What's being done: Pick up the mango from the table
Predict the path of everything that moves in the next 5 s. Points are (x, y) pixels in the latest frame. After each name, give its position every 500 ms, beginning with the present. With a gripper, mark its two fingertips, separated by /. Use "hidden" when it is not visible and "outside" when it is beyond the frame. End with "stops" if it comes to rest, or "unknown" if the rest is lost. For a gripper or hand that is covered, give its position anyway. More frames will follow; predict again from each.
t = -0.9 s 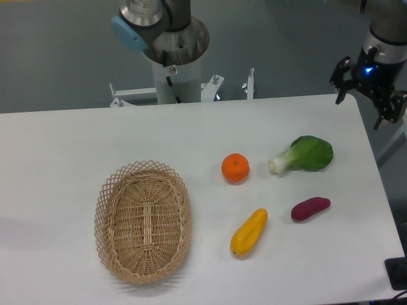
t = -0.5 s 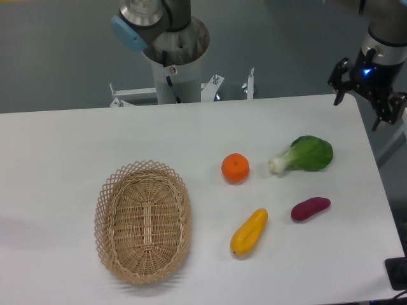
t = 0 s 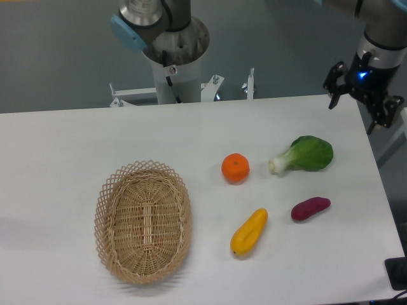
yellow mango: (249, 232) (249, 232) (249, 232) (249, 232) (249, 232) (249, 232) (250, 232) (255, 233) (260, 234) (278, 221) (312, 168)
gripper: (369, 131)/(334, 108) (348, 153)/(309, 133) (316, 203)/(275, 189) (282, 234)/(247, 215) (262, 239)/(233, 217) (260, 244)/(231, 222) (256, 247)/(228, 225) (252, 246)/(234, 233) (252, 246)/(240, 237) (281, 236)/(266, 227) (317, 177)/(301, 167)

